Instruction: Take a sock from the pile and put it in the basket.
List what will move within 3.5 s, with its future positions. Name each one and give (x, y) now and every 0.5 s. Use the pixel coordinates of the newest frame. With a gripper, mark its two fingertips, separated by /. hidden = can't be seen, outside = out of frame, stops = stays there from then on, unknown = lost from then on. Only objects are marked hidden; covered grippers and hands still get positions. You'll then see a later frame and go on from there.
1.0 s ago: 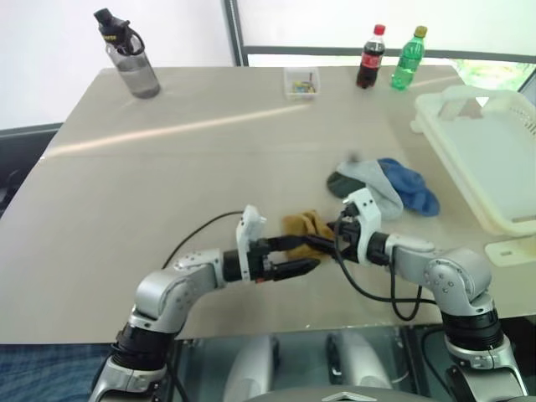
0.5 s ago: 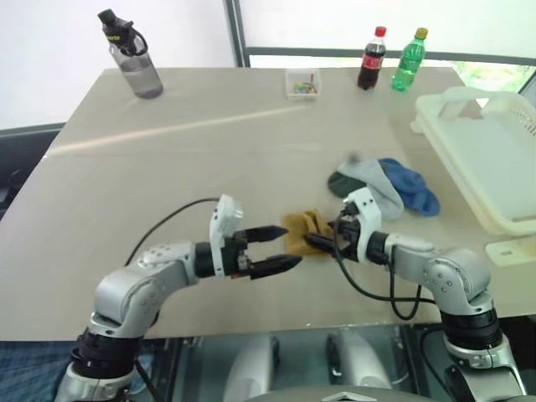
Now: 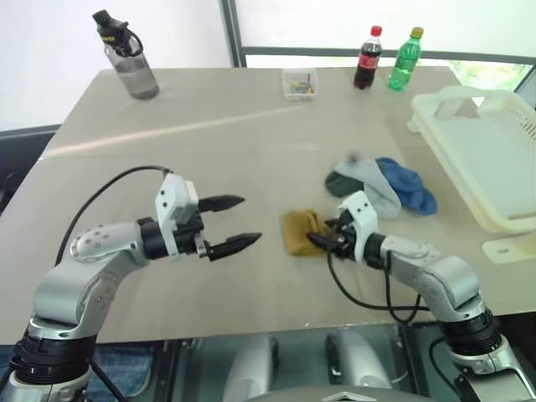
mustard yellow sock: (307, 234) (312, 234) (384, 147) (519, 141) (516, 160) (512, 171) stops
left gripper: (245, 199)/(262, 234) (242, 193)/(259, 228) (250, 177)/(266, 214) (257, 162)/(275, 202) (262, 149)/(280, 186) (266, 141)/(283, 178) (265, 152)/(282, 188) (254, 193)/(273, 227)
right gripper: (323, 222)/(307, 235) (320, 228)/(314, 233) (390, 146)/(386, 148) (533, 143)/(530, 147) (524, 162)/(520, 165) (518, 168)/(512, 173) outside (445, 242)/(425, 268)

